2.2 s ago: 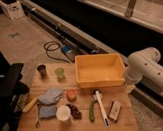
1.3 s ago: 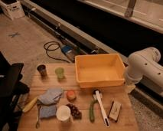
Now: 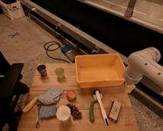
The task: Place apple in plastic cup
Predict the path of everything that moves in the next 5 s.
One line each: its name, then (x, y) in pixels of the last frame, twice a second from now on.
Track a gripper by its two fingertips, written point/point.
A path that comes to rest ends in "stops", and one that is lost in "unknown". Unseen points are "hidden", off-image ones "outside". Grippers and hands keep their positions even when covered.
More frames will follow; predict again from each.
robot's right gripper: (126, 93)/(122, 78) (124, 91)/(120, 76) (107, 85)/(103, 70) (94, 84)/(89, 69) (94, 84)/(89, 69) (86, 84)/(79, 71) (80, 89)/(72, 77) (78, 93)/(70, 81) (78, 93)/(69, 81) (73, 96)/(64, 85) (72, 99)/(63, 89)

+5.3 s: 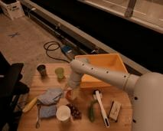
red apple: (71, 95) (71, 95) (71, 95) (69, 92) (65, 84) (65, 76) (64, 68) (61, 66) (58, 66) (57, 67) (57, 69)
robot's right gripper: (73, 100)/(64, 90) (74, 101)/(65, 91) (72, 100)/(66, 93) (68, 96)/(67, 95) (64, 88)/(63, 87) (64, 78)/(63, 77) (64, 70)/(63, 69) (57, 70)/(57, 69) (56, 69)/(55, 67) (60, 73)/(53, 66) (60, 76)/(52, 66)

